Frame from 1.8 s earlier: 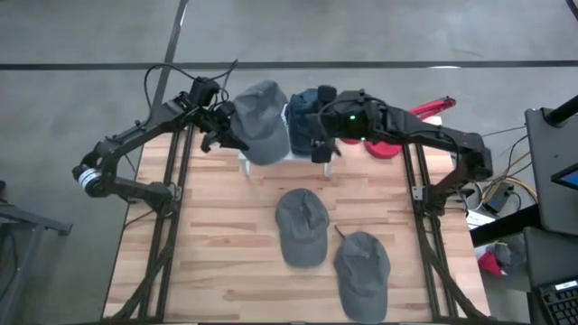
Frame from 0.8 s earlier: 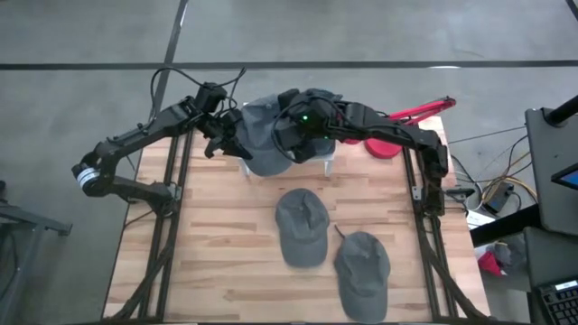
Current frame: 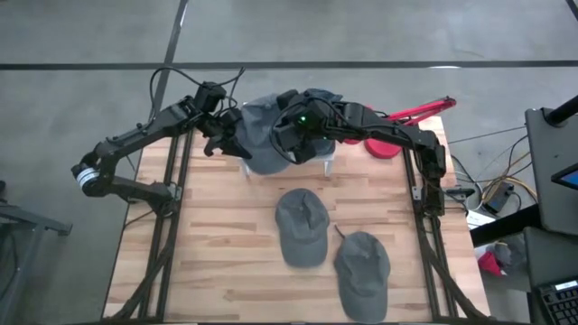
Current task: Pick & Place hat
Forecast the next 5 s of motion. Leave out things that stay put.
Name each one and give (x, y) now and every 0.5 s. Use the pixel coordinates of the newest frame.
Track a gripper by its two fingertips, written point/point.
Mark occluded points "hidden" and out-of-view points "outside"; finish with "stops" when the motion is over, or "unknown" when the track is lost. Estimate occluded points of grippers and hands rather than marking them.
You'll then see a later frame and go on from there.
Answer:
gray baseball cap: (266, 133) (266, 131) (265, 127) (263, 124) (260, 122) (262, 123) (266, 126) stops
robot's left gripper: (251, 157)/(250, 158) (252, 155)/(249, 157) (248, 152)/(247, 154) (232, 151)/(234, 155) (227, 151)/(229, 155) (229, 152)/(230, 157) (226, 150)/(226, 156) (227, 151)/(226, 156) stops
robot's right gripper: (277, 127)/(277, 127) (279, 125)/(279, 125) (280, 124)/(280, 124) (273, 119)/(273, 119) (269, 115)/(269, 115) (268, 118)/(268, 118) (270, 121)/(270, 121) stops

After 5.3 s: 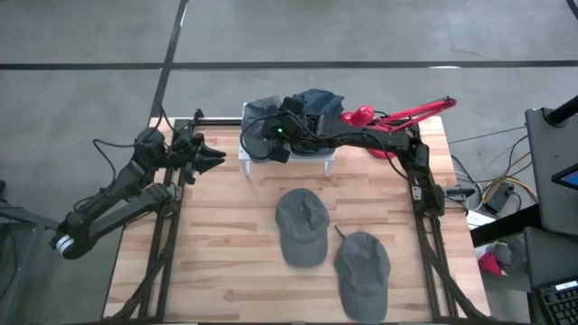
robot's left gripper: (224, 155)/(224, 159) (224, 156)/(223, 160) (224, 156)/(223, 160) (225, 158)/(224, 162) (225, 160)/(224, 164) (225, 160)/(224, 164) (225, 160)/(224, 164) (225, 161)/(224, 165) (221, 173)/(218, 179) (212, 178)/(208, 183) (212, 181)/(208, 187)
robot's right gripper: (273, 125)/(273, 125) (274, 128)/(275, 125) (274, 128)/(275, 122) (273, 119)/(275, 112) (262, 121)/(263, 116) (264, 128)/(266, 124) (271, 128)/(272, 124) (272, 125)/(274, 119) (294, 152)/(296, 146) (308, 185)/(311, 176) (312, 207)/(317, 198)

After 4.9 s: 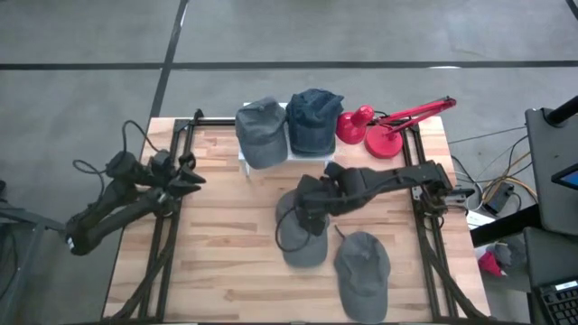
gray baseball cap: (303, 227) (303, 227) (303, 227) (303, 227) (304, 227) (299, 229) (291, 233) stops
robot's left gripper: (211, 180)/(207, 186) (217, 205)/(212, 211) (219, 213)/(215, 220) stops
robot's right gripper: (311, 202)/(315, 193) (318, 223)/(325, 214) (317, 223)/(325, 214) (319, 224)/(328, 215) (315, 226)/(324, 219) (316, 225)/(319, 222) (313, 224)/(313, 224) (309, 220)/(309, 220) (309, 219)/(312, 216) (305, 220)/(314, 210) (303, 224)/(314, 213)

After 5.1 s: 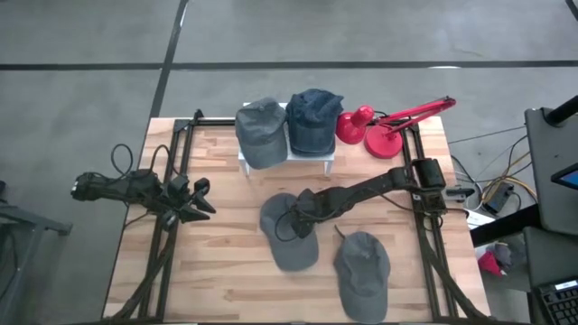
gray baseball cap: (289, 231) (294, 227) (290, 229) (279, 226) (262, 199) (253, 145) (254, 121) (256, 124) (259, 126) (262, 128) (264, 129)
robot's right gripper: (304, 224)/(315, 214) (310, 220)/(312, 218) (305, 220)/(305, 220) (295, 220)/(295, 220) (276, 197)/(276, 197) (274, 128)/(274, 128) (254, 112)/(254, 112) (246, 112)/(246, 112) (262, 113)/(262, 113) (272, 110)/(272, 110) (282, 114)/(282, 114)

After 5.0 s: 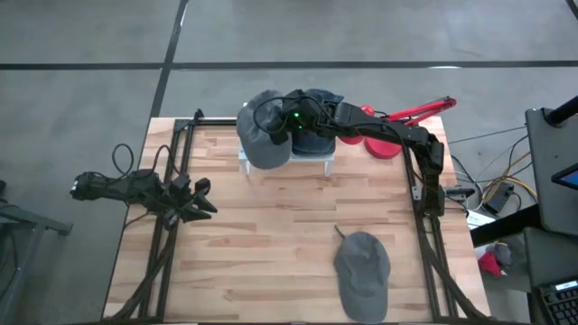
robot's right gripper: (282, 114)/(282, 114) (281, 114)/(286, 111) (281, 116)/(290, 108) (281, 112)/(290, 103) (278, 111)/(285, 102) (280, 104)/(286, 91) (273, 108)/(279, 95) (275, 102)/(278, 97) (274, 91)/(274, 91) (276, 87)/(276, 87) (274, 90)/(277, 86)

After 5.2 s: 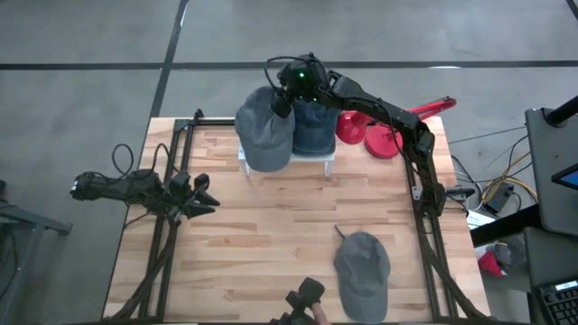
gray baseball cap with loose strap: (362, 276) (362, 276) (362, 276) (362, 276) (362, 276) (362, 276) (362, 276) (362, 275) (340, 256) (318, 236) (305, 224)
robot's left gripper: (223, 207)/(219, 213) (223, 207)/(219, 213) (223, 207)/(219, 213) (223, 205)/(220, 212) (224, 204)/(221, 211) (224, 202)/(222, 209) (225, 202)/(222, 209) (225, 202)/(222, 209) (224, 202)/(222, 208) (227, 201)/(224, 206) (229, 197)/(226, 203)
robot's right gripper: (275, 88)/(280, 80) (273, 72)/(280, 62) (297, 134)/(301, 127) (329, 208)/(332, 200) (375, 249)/(382, 241) (386, 263)/(399, 255) (378, 271)/(395, 263) (380, 267)/(390, 263) (372, 267)/(373, 267) (333, 236)/(333, 236) (316, 197)/(316, 197)

